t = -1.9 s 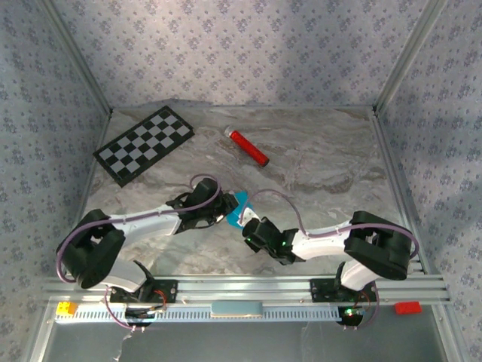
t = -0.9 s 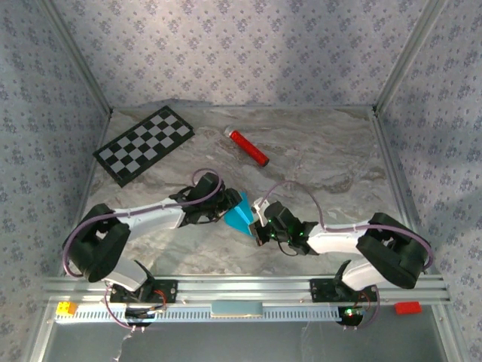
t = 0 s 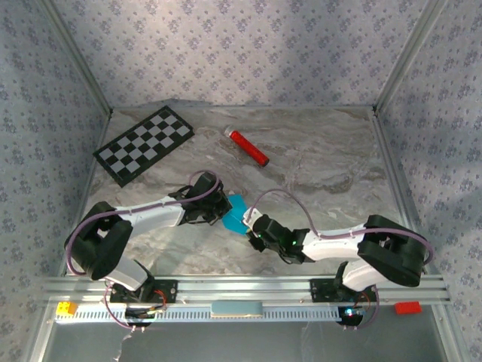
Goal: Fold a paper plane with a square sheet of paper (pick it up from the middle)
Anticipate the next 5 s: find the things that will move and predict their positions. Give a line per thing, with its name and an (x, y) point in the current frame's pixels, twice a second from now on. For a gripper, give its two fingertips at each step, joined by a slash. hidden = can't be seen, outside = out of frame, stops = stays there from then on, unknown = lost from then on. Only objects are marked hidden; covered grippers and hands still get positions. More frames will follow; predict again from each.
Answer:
robot's left gripper: (230, 209)/(230, 209) (229, 209)/(229, 209) (229, 210)/(229, 210) (229, 209)/(229, 209) (227, 211)/(230, 208) (219, 205)/(227, 197) (223, 209)/(226, 206) (229, 211)/(230, 209) (233, 212)/(233, 212) (232, 215)/(232, 215) (231, 216)/(231, 216)

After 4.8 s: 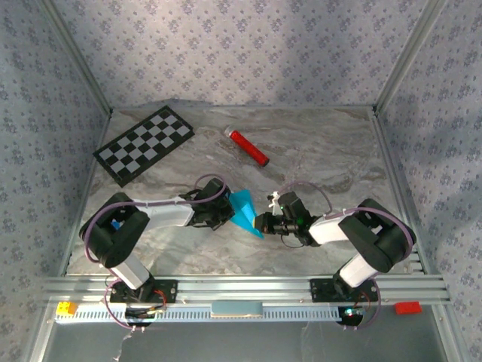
robot's left gripper: (231, 216)/(231, 216) (230, 216)/(230, 216) (232, 211)/(233, 211) (245, 206)/(245, 206) stops
robot's right gripper: (253, 223)/(254, 223) (253, 223)/(253, 223) (253, 223)/(253, 223) (253, 222)/(253, 222) (253, 222)/(253, 222) (253, 222)/(253, 223) (253, 222)/(253, 223) (252, 222)/(254, 223) (254, 225)/(257, 226) (257, 228)/(258, 228) (260, 231)/(263, 231)

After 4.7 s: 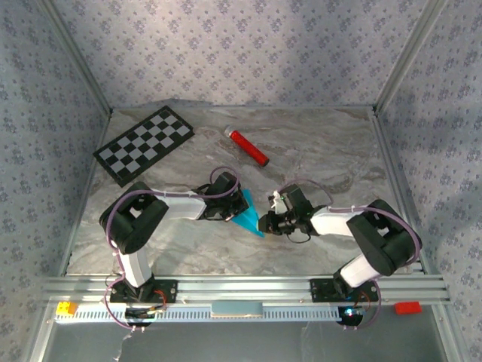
robot's right gripper: (257, 228)/(260, 229) (261, 232)/(263, 232) (261, 232)/(263, 232) (264, 234)/(265, 234) (262, 228)/(264, 229) (252, 228)/(252, 228) (255, 231)/(255, 231) (262, 236)/(262, 236) (263, 229)/(263, 229) (252, 223)/(252, 223) (253, 225)/(253, 225)

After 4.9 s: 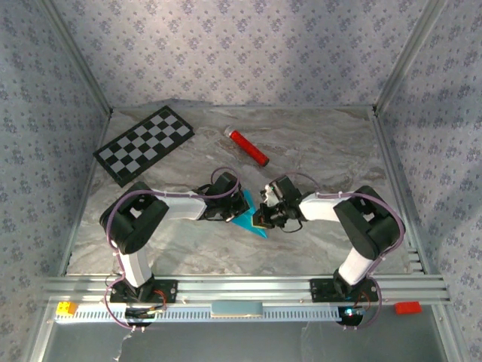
robot's left gripper: (246, 209)/(246, 209) (246, 209)/(246, 209) (246, 209)/(246, 208) (250, 211)/(250, 211) (245, 210)/(245, 210) (232, 200)/(233, 200) (223, 194)/(223, 194) (234, 192)/(235, 192) (244, 211)/(244, 211) (231, 199)/(231, 199) (226, 192)/(226, 192)

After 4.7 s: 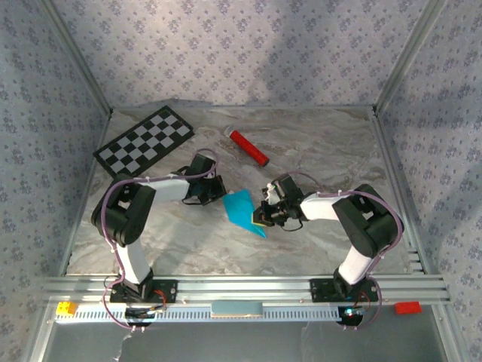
robot's left gripper: (224, 194)/(224, 194) (236, 194)/(236, 194) (241, 206)/(241, 206) stops
robot's right gripper: (253, 222)/(253, 222) (253, 222)/(253, 222) (253, 222)/(254, 222) (246, 219)/(246, 219) (254, 229)/(255, 229) (269, 240)/(269, 240) (266, 230)/(270, 233) (267, 235)/(271, 237) (268, 235)/(272, 238) (267, 222)/(272, 226) (269, 220)/(275, 224)

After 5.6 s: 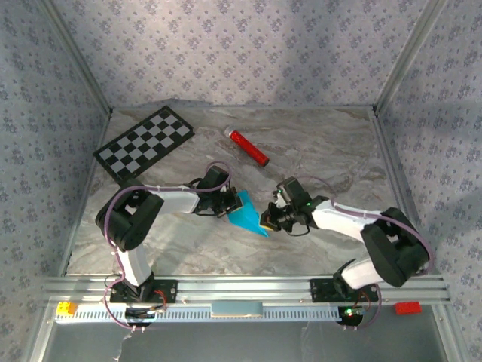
robot's left gripper: (240, 207)/(240, 207) (240, 207)/(240, 207) (241, 209)/(241, 209) (241, 209)/(241, 209) (241, 209)/(241, 209) (241, 209)/(241, 209) (241, 209)/(241, 209) (241, 209)/(241, 209) (241, 208)/(241, 207) (237, 206)/(237, 206) (227, 199)/(228, 199)
robot's right gripper: (260, 224)/(261, 224) (261, 229)/(261, 229) (271, 236)/(272, 236) (259, 218)/(259, 218) (256, 221)/(257, 222) stops

